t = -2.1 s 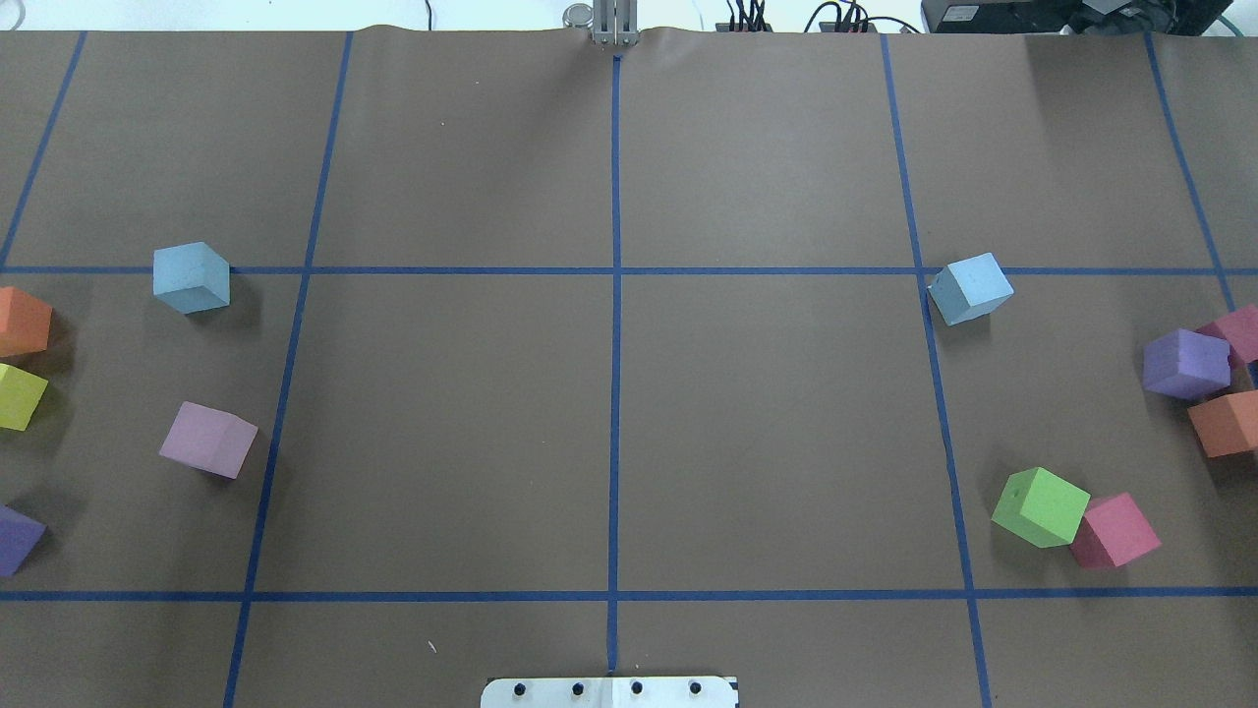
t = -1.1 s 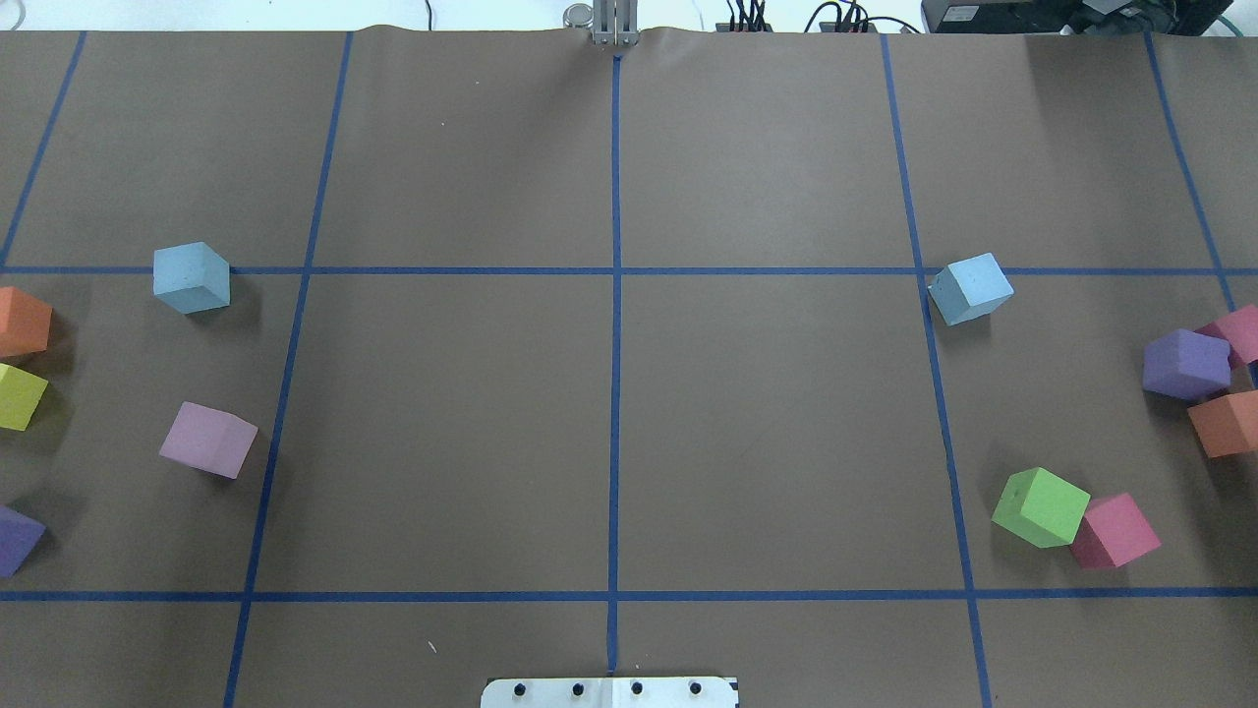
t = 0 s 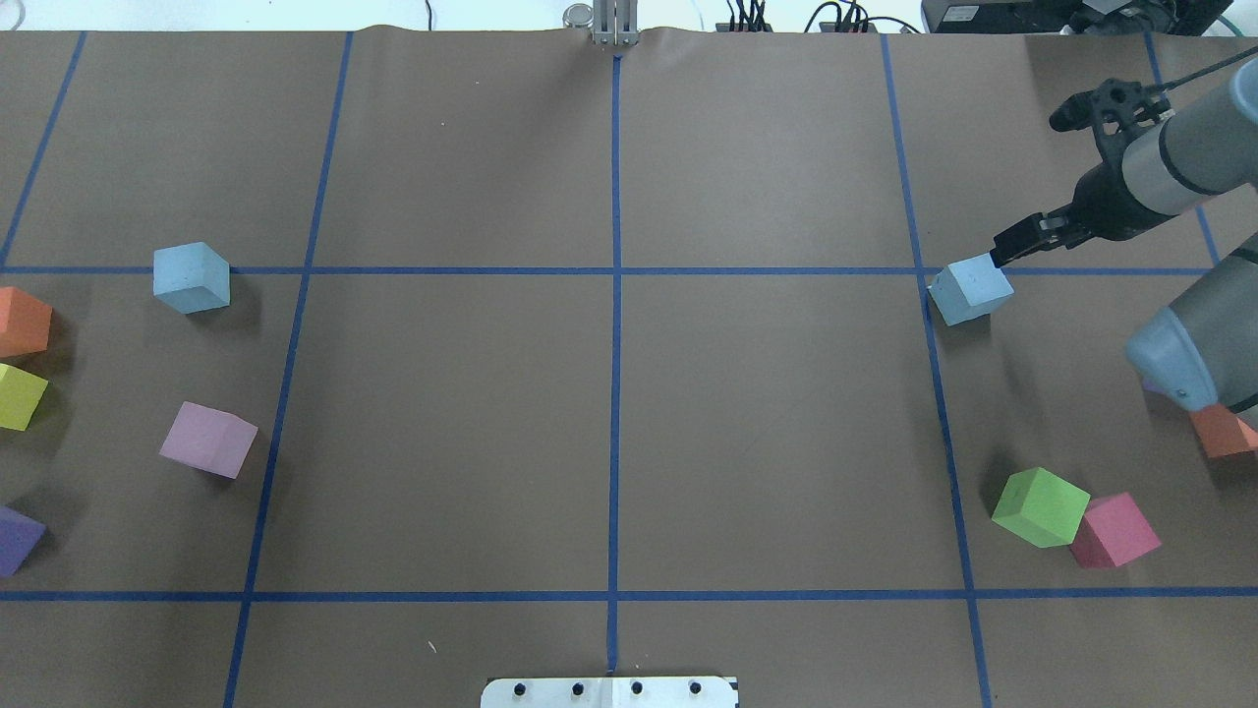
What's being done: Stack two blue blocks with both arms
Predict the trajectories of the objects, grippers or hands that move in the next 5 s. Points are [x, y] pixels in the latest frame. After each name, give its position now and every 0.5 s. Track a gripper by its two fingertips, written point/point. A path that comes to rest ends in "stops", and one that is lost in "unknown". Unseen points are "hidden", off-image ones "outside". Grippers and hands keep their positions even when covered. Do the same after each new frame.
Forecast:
light blue block: [971, 287] [971, 287] [971, 287] [970, 288] [965, 289] [925, 258] [789, 288] [654, 323] [613, 354] stops
robot's right gripper: [995, 259]/[1061, 242] [961, 273]/[1026, 258] [945, 278]/[1009, 263] [939, 302]/[1000, 285] [933, 306]/[974, 294] [896, 277]/[937, 265] [759, 285]/[806, 284] [626, 330]/[675, 336] [590, 363]/[638, 368] [596, 370]/[643, 373] [586, 373]/[638, 376]

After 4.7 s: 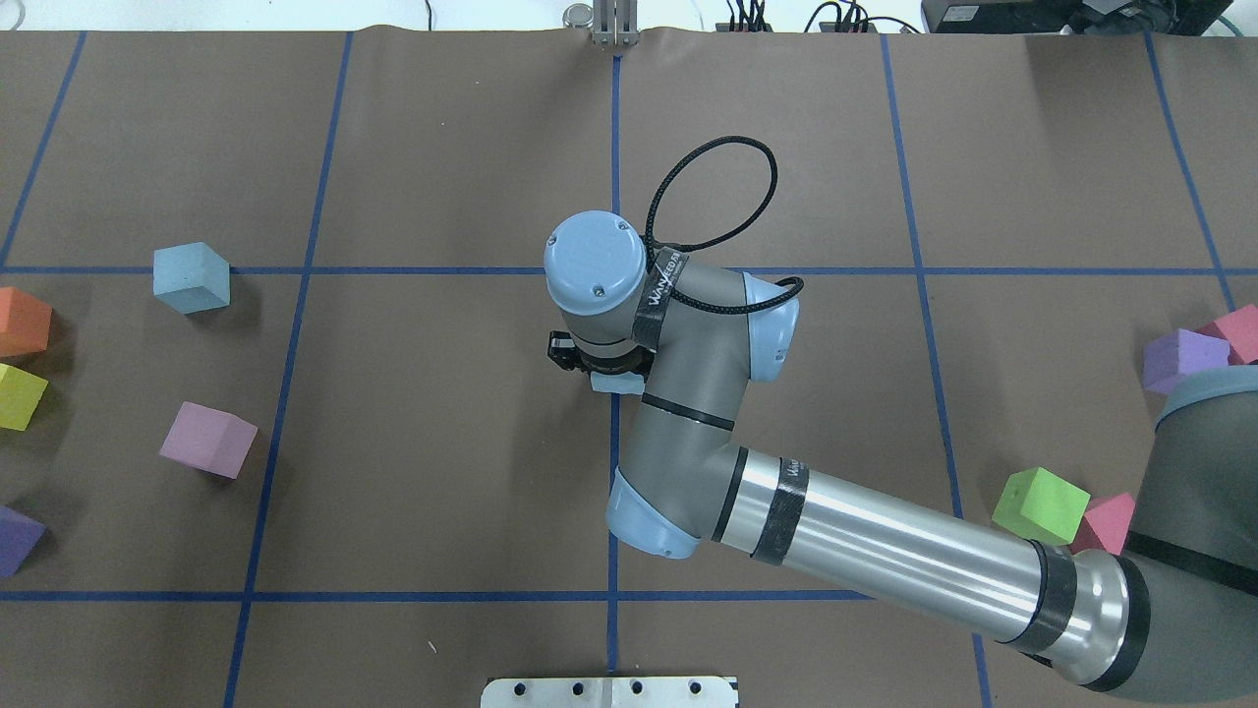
robot's left gripper: outside outside outside outside outside outside outside/[51, 190] [86, 223]/[159, 228] [148, 249]/[219, 250] [150, 263]/[220, 264] [161, 284]/[231, 287]
robot's right gripper: [596, 372]/[643, 375] [582, 372]/[637, 375] [592, 336]/[667, 342] [733, 211]/[816, 219] [1002, 139]/[1087, 130] outside outside outside outside stops

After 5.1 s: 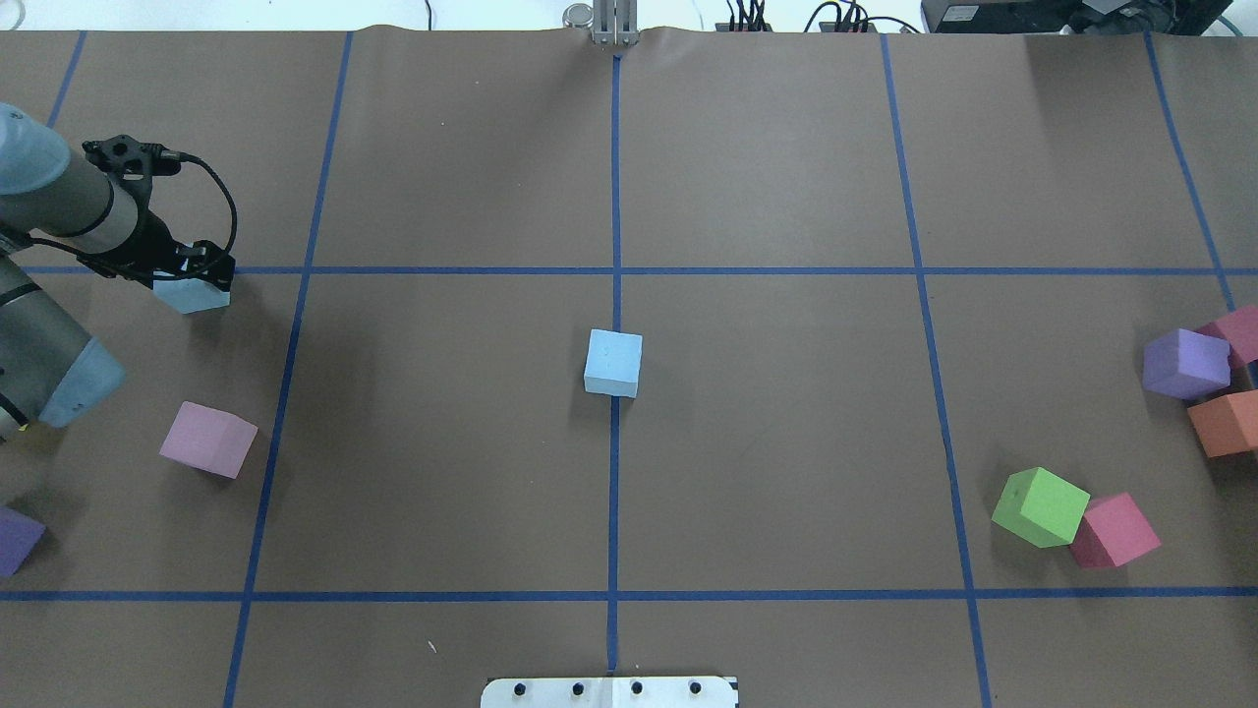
light blue block: [191, 277] [200, 272] [254, 239] [403, 257] [520, 293] [581, 329] [598, 336] [606, 338] stops
robot's left gripper: [163, 286]/[231, 289] [189, 289]/[231, 292] [241, 262]/[282, 264] [385, 261]/[432, 265] [512, 306]/[558, 312] [559, 346]/[604, 354] [576, 352]/[620, 361] [582, 354]/[626, 362] [590, 355]/[633, 362] stops

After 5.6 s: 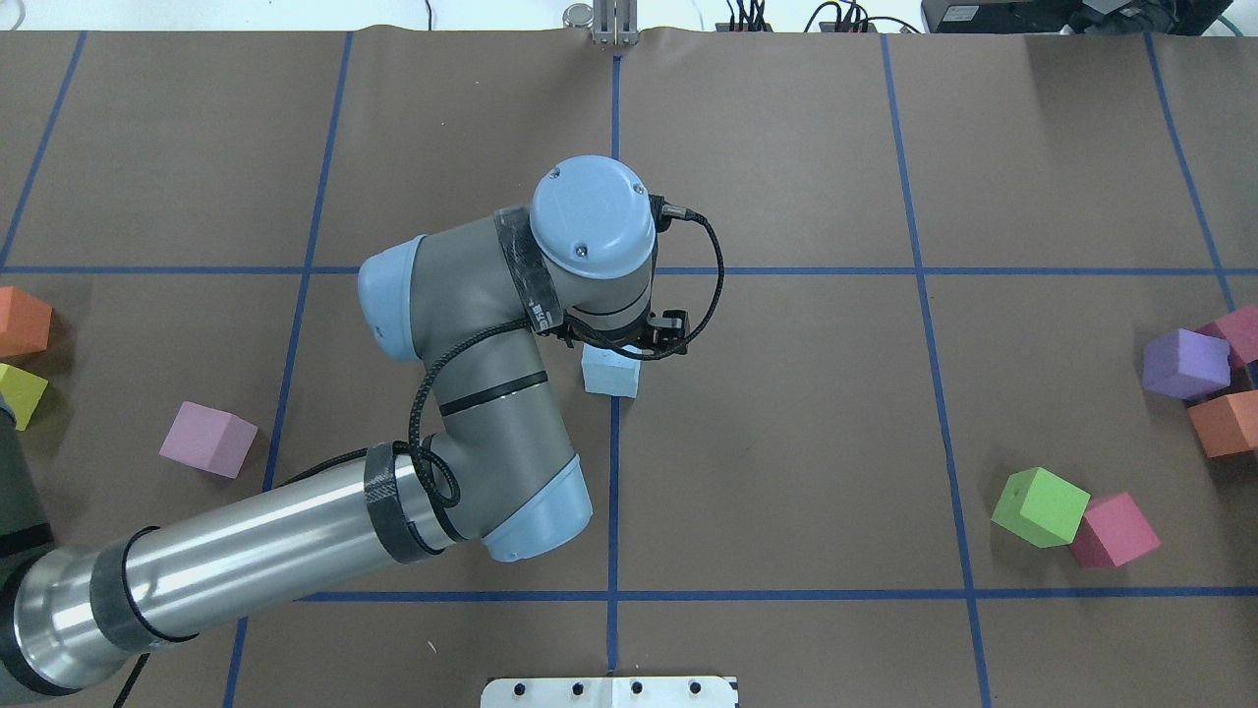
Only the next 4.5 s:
robot's left gripper: [578, 342]/[656, 354] [492, 280]/[578, 291] [231, 183]/[313, 211] outside outside outside outside stops

